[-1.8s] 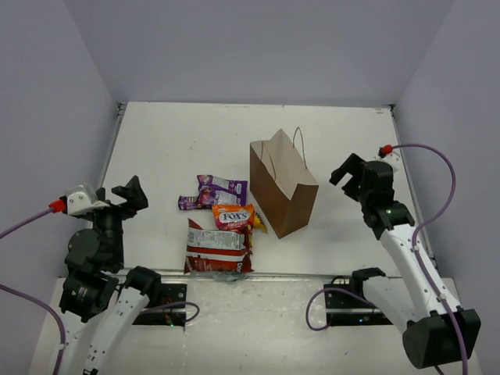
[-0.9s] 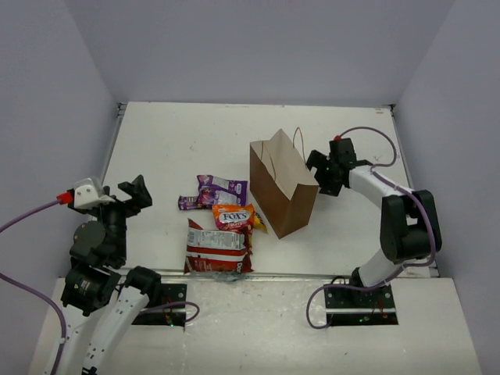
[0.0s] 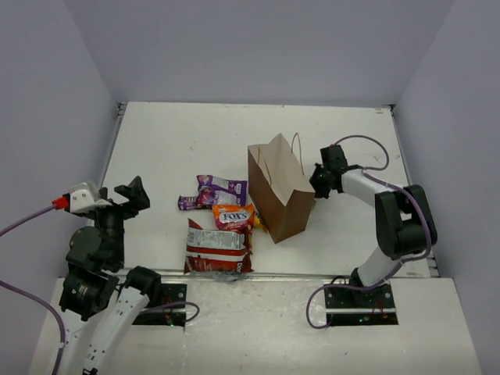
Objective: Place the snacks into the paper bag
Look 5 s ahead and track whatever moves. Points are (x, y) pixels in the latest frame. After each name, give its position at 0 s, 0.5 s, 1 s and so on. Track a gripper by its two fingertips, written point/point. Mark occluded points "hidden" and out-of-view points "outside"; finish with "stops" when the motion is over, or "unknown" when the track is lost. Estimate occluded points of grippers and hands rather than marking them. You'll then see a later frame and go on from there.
green snack packet: (304, 204) (304, 204) hidden hidden (311, 195) (334, 169) (312, 157) (287, 168) (275, 194) (276, 201) (276, 201)
robot's left gripper: (105, 186)/(137, 176) (105, 186)/(137, 177) (105, 187)/(137, 177) (104, 187)/(136, 177) (103, 188)/(135, 178) (103, 188)/(135, 178) (104, 187)/(136, 178) (105, 187)/(137, 177) (107, 186)/(140, 177) (172, 186)/(199, 193) (190, 223)/(212, 224)
robot's right gripper: (305, 193)/(306, 193) (310, 171)/(333, 184) (303, 196)/(326, 208) (300, 203)/(301, 203) (322, 195)/(323, 195) (353, 168)/(354, 169) (340, 146)/(340, 146) (302, 143)/(302, 143) (286, 139)/(311, 135) (294, 185)/(318, 170) (292, 192)/(316, 178)

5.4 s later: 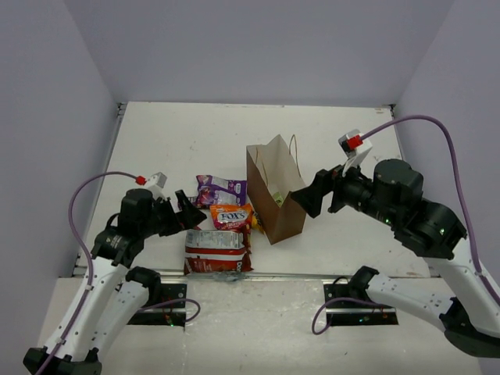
red Doritos chip bag: (218, 250) (218, 250) (204, 238) (194, 200) (214, 147) (246, 108) (289, 130) (277, 144) (271, 159) (267, 167) (267, 166)
robot's left gripper: (183, 223)/(205, 216) (180, 229)/(199, 215) (195, 225)/(195, 225) (188, 173)/(188, 173) (196, 110)/(196, 110) (226, 46)/(226, 46) (290, 77)/(290, 77) (277, 103)/(277, 103) (274, 121)/(274, 121) (266, 108)/(281, 134) (184, 100)/(213, 118)
robot's right gripper: (293, 193)/(317, 179) (294, 194)/(319, 179) (298, 194)/(323, 179) (300, 192)/(326, 180) (316, 183)/(343, 175) (318, 179)/(346, 174) (332, 175)/(360, 171) (333, 174)/(361, 171) (330, 173)/(358, 171) (326, 175)/(353, 172) (308, 179)/(312, 177)

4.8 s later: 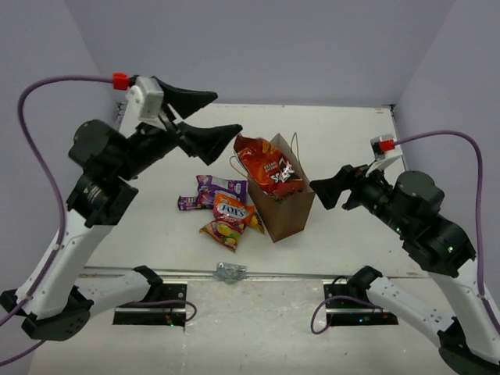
red Doritos chip bag: (267, 166) (267, 166) (267, 181) (267, 181) (267, 181) (267, 181) (267, 181) (267, 181) (267, 182) (267, 191) (267, 191)
orange Fox's candy bag: (229, 222) (229, 222) (229, 222) (229, 222) (228, 222) (221, 220) (217, 143) (258, 111) (281, 137) (280, 185) (280, 185)
robot's left gripper: (215, 93)/(239, 123) (192, 182)/(217, 179) (195, 201)/(215, 194) (198, 209)/(217, 201) (198, 217)/(219, 211) (216, 213)/(216, 213) (204, 140)/(204, 140) (241, 105)/(241, 105) (269, 125)/(268, 127) (233, 91)/(245, 113) (192, 206)/(209, 195)
robot's right gripper: (311, 181)/(334, 174) (282, 173)/(283, 173) (293, 167)/(293, 167) (318, 178)/(343, 168) (310, 191)/(334, 180) stops

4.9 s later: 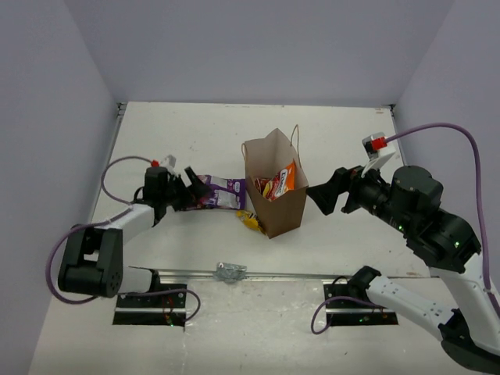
large purple candy bag: (222, 192) (221, 191) (210, 177) (208, 122) (234, 93) (254, 123) (262, 158) (266, 167) (268, 172) stops
robot's left gripper: (193, 199)/(211, 190) (189, 201)/(206, 188) (203, 187)/(203, 187) (186, 127)/(186, 127) (206, 84)/(206, 84) (245, 106)/(245, 106) (228, 106)/(254, 107) (143, 147)/(167, 136) (161, 201)/(177, 187) (169, 207)/(183, 193) (185, 198)/(185, 198)

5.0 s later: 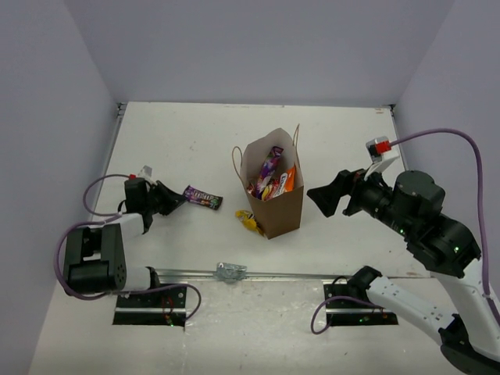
small purple M&M's packet: (203, 198) (186, 152) (164, 108) (261, 126) (255, 177) (255, 177) (255, 177) (258, 174) (259, 171) stops
yellow M&M's packet: (251, 221) (251, 221) (251, 221) (251, 221) (251, 221) (251, 221) (251, 221) hidden hidden (236, 209) (260, 182)
robot's left gripper: (185, 199)/(185, 198) (168, 149)/(168, 149) (160, 100)/(160, 100) (251, 117)/(251, 117) (255, 127)/(274, 131) (188, 151)/(207, 163) (199, 223)/(221, 221) (164, 220)/(181, 221) (151, 219)/(165, 225) (150, 220)/(165, 226) (165, 218)/(181, 224)
robot's right gripper: (308, 190)/(334, 181) (309, 190)/(334, 181) (306, 187)/(331, 178) (306, 183)/(332, 175) (307, 184)/(333, 176) (282, 238)/(299, 222) (239, 265)/(257, 242) (234, 244)/(254, 225) (243, 233)/(258, 221) (249, 226)/(250, 225) (260, 195)/(261, 194)

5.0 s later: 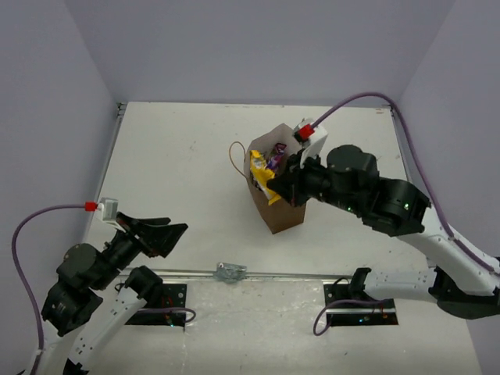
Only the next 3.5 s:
silver foil packet: (230, 272) (230, 272) (230, 272) (238, 251) (247, 226) (257, 194) (261, 184) (265, 177)
robot's left gripper: (170, 218)/(186, 223) (195, 243)/(216, 242) (200, 265)/(222, 268) (218, 278)/(231, 281) (229, 263)/(233, 263) (251, 200)/(253, 202) (269, 155)/(274, 157) (238, 134)/(271, 140)
robot's right gripper: (270, 182)/(271, 181) (266, 152)/(297, 143) (284, 162)/(314, 153) (289, 171)/(318, 162) (295, 173)/(325, 163) (302, 175)/(332, 168) (337, 173)/(367, 175) (341, 169)/(371, 173)

